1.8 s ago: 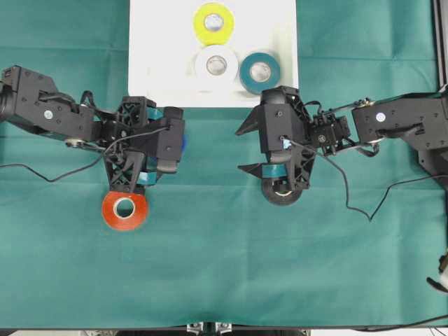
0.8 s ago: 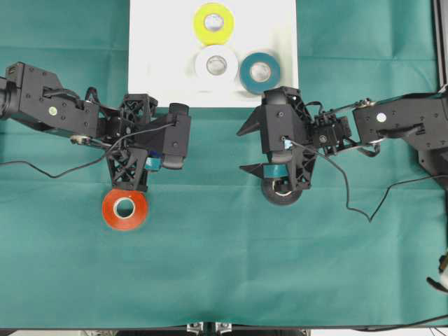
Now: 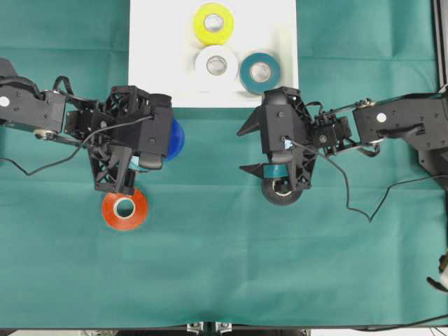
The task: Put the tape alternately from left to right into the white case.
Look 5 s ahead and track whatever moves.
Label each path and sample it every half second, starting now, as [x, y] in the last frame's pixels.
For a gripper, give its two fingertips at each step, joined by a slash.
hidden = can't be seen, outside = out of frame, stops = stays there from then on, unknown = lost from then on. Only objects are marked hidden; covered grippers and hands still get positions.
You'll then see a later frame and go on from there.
blue tape roll: [162, 139] [160, 102] [161, 72] [164, 59] [167, 61] stops
robot's left gripper: [162, 154]/[161, 157] [163, 117]/[163, 120] [164, 77]/[165, 80] [171, 73]/[171, 76] [172, 74]/[173, 77] [169, 60]/[174, 89] [167, 64]/[172, 93] [157, 98]/[157, 128] [146, 130]/[142, 161] [142, 146]/[135, 176] [141, 146]/[134, 176]

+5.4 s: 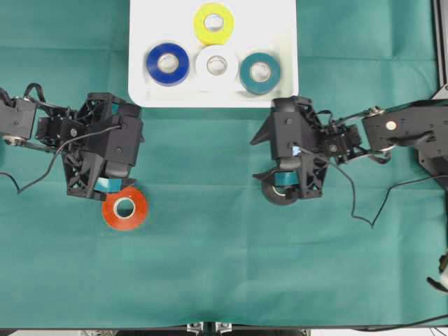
black tape roll: [281, 186] [281, 186] [281, 186] [281, 186] [280, 183] [277, 179] [273, 172] [257, 115] [256, 51] [256, 21] [257, 23]
robot's right gripper: [254, 179]/[255, 142] [281, 179]/[285, 144] [283, 184]/[288, 150] [278, 186]/[283, 153] [273, 176]/[275, 165] [269, 172]/[271, 159] [271, 167]/[273, 155] [256, 105]/[259, 92] [253, 33]/[259, 22] [258, 13]/[265, 3] [255, 20]/outside

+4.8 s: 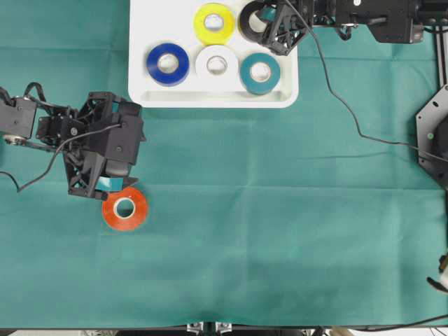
robot's left gripper: [143, 145]/[136, 175] [143, 145]/[136, 175] [142, 146]/[136, 176] [142, 146]/[136, 177] [142, 148]/[135, 178] [140, 153]/[135, 183] [127, 169]/[125, 199] [119, 170]/[119, 199] [118, 174]/[119, 202] [121, 179]/[123, 207] [124, 186]/[125, 200]
robot's right gripper: [259, 13]/[266, 3] [252, 24]/outside [247, 53]/[264, 18] [241, 125]/[247, 85] [248, 159]/[249, 119] stops

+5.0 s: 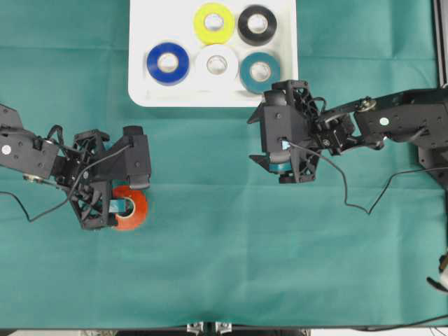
red tape roll: [125, 208] [125, 208] [125, 202] [131, 173] [146, 112] [161, 47] [165, 15] [165, 16] [169, 24] stops
robot's left gripper: [124, 186]/[125, 200] [125, 193]/[125, 196] [125, 186]/[126, 190] [130, 164]/[130, 168] [146, 95]/[147, 99] [162, 22]/[163, 26] outside/[165, 2] outside/[165, 4] outside/[164, 25] [153, 17]/[159, 69] [149, 82]/[142, 135]

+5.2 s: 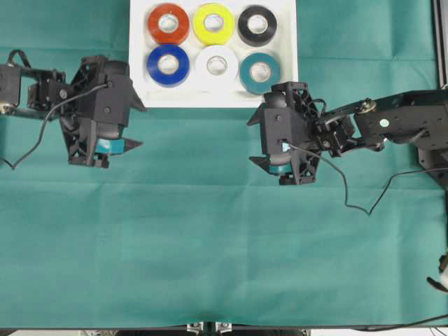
robot's left gripper: [147, 100]/[139, 153] [142, 111]/[135, 163] [131, 107]/[123, 161] [119, 103]/[112, 158] [108, 100]/[101, 156] [91, 98]/[85, 154] [68, 92]/[62, 149] [60, 86]/[56, 143] [60, 86]/[56, 143] [56, 85]/[52, 142] [53, 83]/[49, 140]
robot's right gripper: [251, 162]/[252, 122] [251, 162]/[251, 123] [256, 158]/[256, 117] [266, 156]/[266, 113] [265, 157]/[265, 114] [279, 159]/[276, 115] [293, 154]/[290, 110] [311, 151]/[307, 106] [325, 149]/[321, 104] [329, 149]/[325, 104] [336, 149]/[331, 104]

